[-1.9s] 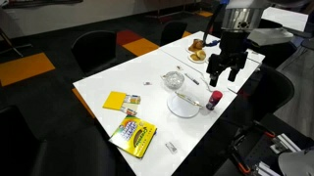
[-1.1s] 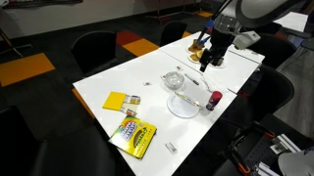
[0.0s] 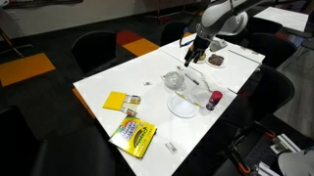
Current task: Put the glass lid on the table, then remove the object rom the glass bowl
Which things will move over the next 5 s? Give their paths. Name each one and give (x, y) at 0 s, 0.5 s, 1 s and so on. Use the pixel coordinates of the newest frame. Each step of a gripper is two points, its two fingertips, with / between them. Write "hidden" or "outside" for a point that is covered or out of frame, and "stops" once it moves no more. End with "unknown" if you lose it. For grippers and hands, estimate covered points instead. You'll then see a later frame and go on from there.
gripper: (195, 62)/(186, 66) (190, 65)/(182, 70) (190, 65)/(181, 71) (188, 67)/(180, 73) (183, 67)/(175, 73) (179, 69)/(173, 73) (175, 71)/(173, 73) (179, 73)/(173, 78) (180, 74)/(177, 77) (185, 73)/(180, 77) (187, 67)/(180, 74)

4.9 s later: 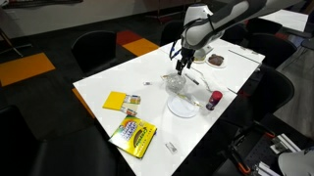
glass lid: (176, 81) (176, 81) (176, 81) (176, 81) (175, 80) (175, 77) (181, 72) (191, 66) (201, 72) (209, 81) (211, 83)
gripper: (188, 68)/(180, 74) (184, 68)/(177, 74) (183, 70)/(175, 76) (180, 73)/(175, 77) (177, 73)/(176, 74) (177, 71)/(176, 73) (183, 60)/(182, 61) (193, 60)/(192, 60) (204, 66)/(202, 66) (211, 74)/(209, 75) (217, 78)/(214, 79)

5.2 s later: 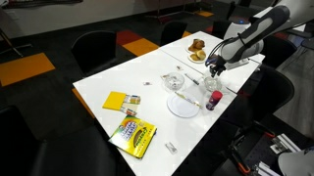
gripper: (218, 75)/(213, 76) (206, 52)/(196, 56) (193, 60)/(184, 64) (188, 72)/(179, 76) (183, 75)/(175, 79) (184, 73)/(178, 77) (178, 74)/(171, 78) (176, 76)/(168, 80) (181, 75)/(173, 79) stops

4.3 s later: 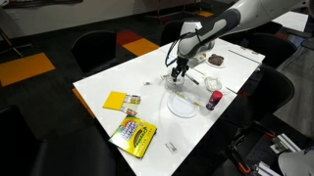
glass bowl: (175, 83) (173, 82) (172, 82) (171, 82) (178, 83) (182, 82) (183, 82) (184, 82) (184, 82) (180, 82) (177, 82)
small white packet: (174, 83) (172, 83) (171, 83) (171, 84) (177, 83) (181, 83) (181, 83) (180, 83) (179, 83) (174, 81) (166, 76)
gripper: (182, 76)/(175, 81) (182, 78)/(177, 81) (179, 77)/(171, 82) (177, 81)/(171, 85) (185, 79)/(178, 83) (188, 79)/(182, 83) (189, 79)/(184, 82) (190, 79)/(189, 79) (180, 79)/(180, 79) (170, 80)/(170, 80) (168, 69)/(168, 69)

